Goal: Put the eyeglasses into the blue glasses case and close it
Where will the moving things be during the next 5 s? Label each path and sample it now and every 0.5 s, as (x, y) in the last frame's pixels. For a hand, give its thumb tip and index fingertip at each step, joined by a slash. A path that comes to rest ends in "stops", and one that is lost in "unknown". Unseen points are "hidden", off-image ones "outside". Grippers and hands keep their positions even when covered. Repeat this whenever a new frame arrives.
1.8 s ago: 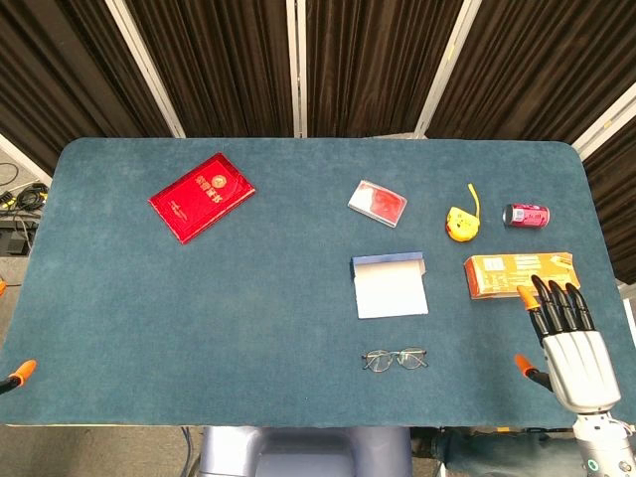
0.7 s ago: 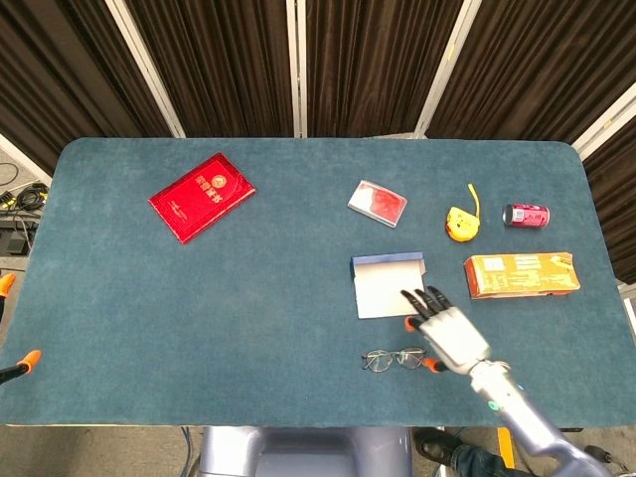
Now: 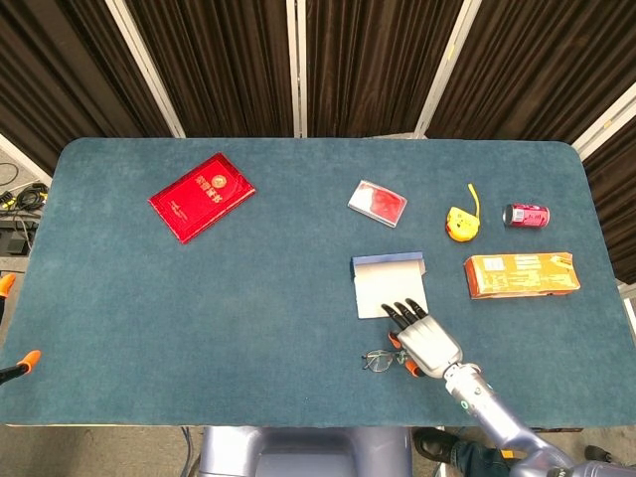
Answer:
wire-rimmed eyeglasses: (395, 360) (395, 360) (393, 361) (392, 359) (394, 343) (397, 313) (396, 293) (396, 279) (395, 274) stops
right robot hand: (407, 363)/(397, 346) (401, 366)/(394, 352) (399, 363)/(393, 353) (396, 360)/(393, 352) (397, 345)/(395, 340) (397, 312)/(396, 307) (397, 294)/(396, 289) (398, 279)/(397, 274) (396, 273)/(396, 268) (395, 273)/(392, 259) (395, 277)/(385, 227)

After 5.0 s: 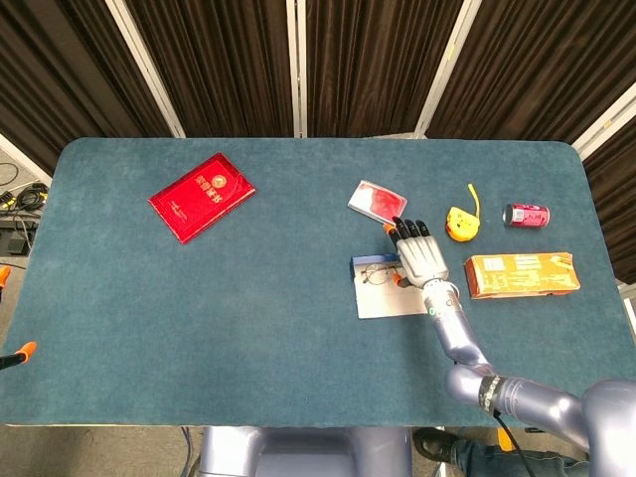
wire-rimmed eyeglasses: (392, 273) (392, 273) (392, 273) (392, 273) (390, 272) (389, 269) (386, 260) (385, 259) (383, 268) (377, 303) (381, 320)
blue glasses case: (390, 285) (390, 285) (390, 285) (390, 285) (389, 283) (387, 280) (384, 267) (383, 261) (381, 270) (376, 303) (379, 320)
right robot hand: (395, 275)/(386, 226) (404, 305)/(383, 251) (408, 315)/(390, 279) (404, 318)/(386, 287) (402, 316)/(385, 288) (400, 313)/(385, 287) (396, 296)/(385, 275) (395, 284)/(386, 263) (395, 290)/(388, 271) (399, 314)/(389, 299) (401, 322)/(389, 310)

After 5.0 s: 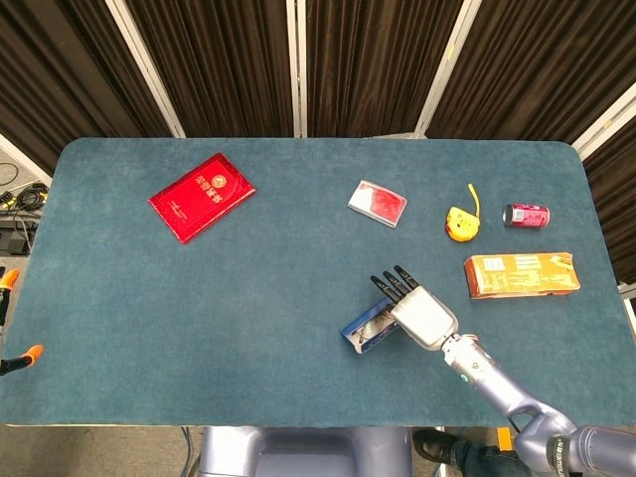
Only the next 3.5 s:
right robot hand: (401, 322)/(390, 311) (397, 319)/(385, 303) (392, 321)/(357, 284) (392, 329)/(360, 302) (392, 332)/(362, 312) (395, 338)/(359, 309) (413, 338)/(371, 294) (460, 329)/(444, 268)

